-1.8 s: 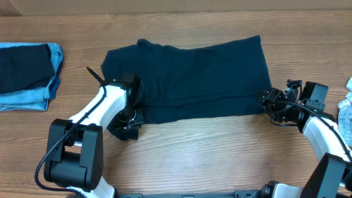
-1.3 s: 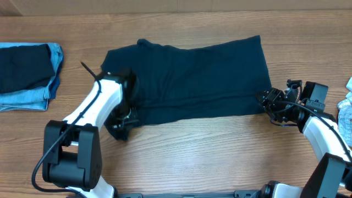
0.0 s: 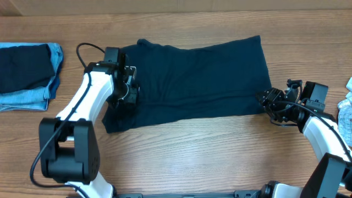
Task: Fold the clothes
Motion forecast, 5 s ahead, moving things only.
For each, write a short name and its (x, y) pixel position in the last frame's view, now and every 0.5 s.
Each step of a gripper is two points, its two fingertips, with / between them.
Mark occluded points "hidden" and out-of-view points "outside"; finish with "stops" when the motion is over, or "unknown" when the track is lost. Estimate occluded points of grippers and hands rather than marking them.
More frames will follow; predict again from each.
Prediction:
robot's left gripper: (125, 101)/(137, 101) (134, 104)/(136, 104) (134, 92)/(134, 92) (125, 93)/(135, 94) (124, 105)/(132, 105) (124, 109)/(133, 109) (124, 109)/(133, 109) (124, 109)/(133, 109) (120, 110)/(133, 110) stops
robot's right gripper: (255, 94)/(260, 103) (255, 94)/(260, 103) (255, 94)/(260, 103) (255, 94)/(261, 103) (267, 94)/(277, 104) (264, 92)/(270, 100) (261, 89)/(265, 97) (273, 99)/(280, 110) (266, 87)/(274, 95) (247, 89)/(254, 95) (266, 85)/(272, 92)

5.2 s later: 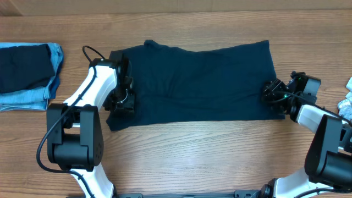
robot's left gripper: (118, 111)/(131, 112) (124, 110)/(128, 111) (124, 110)/(129, 110) (122, 112)/(127, 112) (114, 114)/(120, 114) (113, 114)/(123, 113) (107, 94)/(124, 92) (118, 61)/(135, 58) (115, 43)/(134, 39) (120, 47)/(138, 43) (123, 49)/(141, 45)
robot's right gripper: (264, 84)/(271, 93) (263, 90)/(270, 99) (264, 105)/(267, 109) (269, 106)/(271, 108) (274, 102)/(279, 108) (277, 100)/(285, 110) (271, 95)/(280, 104) (257, 67)/(267, 73) (263, 43)/(276, 50) (269, 47)/(279, 55) (266, 52)/(274, 60)

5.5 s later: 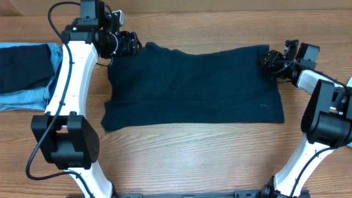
robot's left gripper: (122, 50)/(140, 46) (122, 50)/(140, 46) (122, 50)/(141, 46) (122, 50)/(141, 46) (122, 50)/(141, 46) (122, 51)/(140, 47) (122, 52)/(141, 49) (122, 52)/(140, 49) (124, 46)/(143, 44) (112, 53)/(130, 49) (111, 56)/(126, 52)
robot's right gripper: (260, 56)/(265, 61) (267, 61)/(267, 61) (273, 59)/(273, 59) (273, 51)/(287, 60) (268, 57)/(280, 65) (259, 56)/(268, 61) (264, 59)/(265, 60) (270, 52)/(271, 53) stops

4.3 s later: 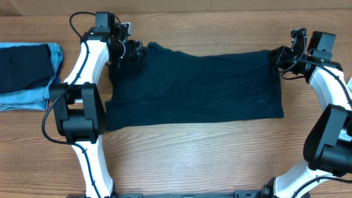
dark navy shirt: (193, 87) (193, 87) (193, 87) (192, 87) (191, 88) (192, 89) (193, 93) (190, 96) stops
robot's left gripper: (125, 55)/(142, 52) (107, 58)/(124, 53) (117, 53)/(127, 50) (127, 56)/(129, 55) (121, 52)/(123, 51) (123, 62)/(124, 61) (116, 60)/(118, 60) (114, 70)/(117, 69) (115, 75)/(118, 74) (110, 60)/(123, 58) (127, 64)/(138, 65)
robot's right gripper: (269, 54)/(270, 55) (269, 54)/(270, 55) (270, 54)/(271, 55) (270, 54)/(271, 55) (269, 60)/(269, 61) (270, 64)/(270, 64) (273, 67)/(273, 67) (271, 78)/(271, 78) (277, 86)/(277, 86) (276, 82)/(278, 84) (276, 81)/(279, 83)

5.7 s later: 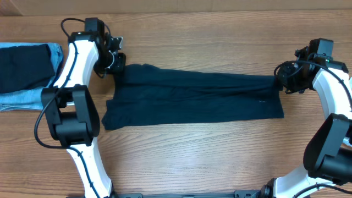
dark navy shirt: (190, 97) (192, 100) (192, 104) (192, 106) stops
robot's left gripper: (122, 71)/(122, 71) (118, 80)/(118, 80) (118, 89)/(118, 89) (117, 94)/(119, 94) (117, 94)/(119, 94) (117, 95)/(118, 95) (111, 96)/(112, 96) (111, 96)/(112, 96) (111, 95)/(113, 95) (111, 95)/(113, 95) (107, 100)/(116, 98)
robot's right gripper: (277, 79)/(280, 81) (280, 82)/(282, 84) (281, 85)/(285, 88) (281, 80)/(291, 86) (270, 83)/(274, 86) (270, 100)/(271, 101) (267, 90)/(282, 99) (266, 94)/(274, 99) (273, 87)/(273, 88) (275, 86)/(275, 86) (277, 96)/(282, 99)

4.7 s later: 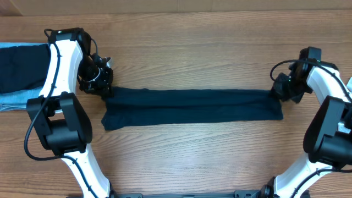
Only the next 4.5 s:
robot's left gripper: (111, 97)/(113, 96) (105, 97)/(118, 94) (115, 94)/(128, 91) (117, 95)/(130, 94) (127, 91)/(132, 90) (133, 90)/(136, 90) (145, 88)/(148, 88) (152, 97)/(158, 97) (139, 103)/(148, 104) (116, 98)/(130, 100)
robot's right gripper: (276, 96)/(276, 96) (277, 90)/(285, 96) (275, 77)/(284, 84) (269, 75)/(278, 82) (270, 74)/(279, 81) (269, 74)/(279, 82) (270, 83)/(281, 92) (268, 93)/(282, 103) (258, 95)/(269, 103) (256, 92)/(269, 102)

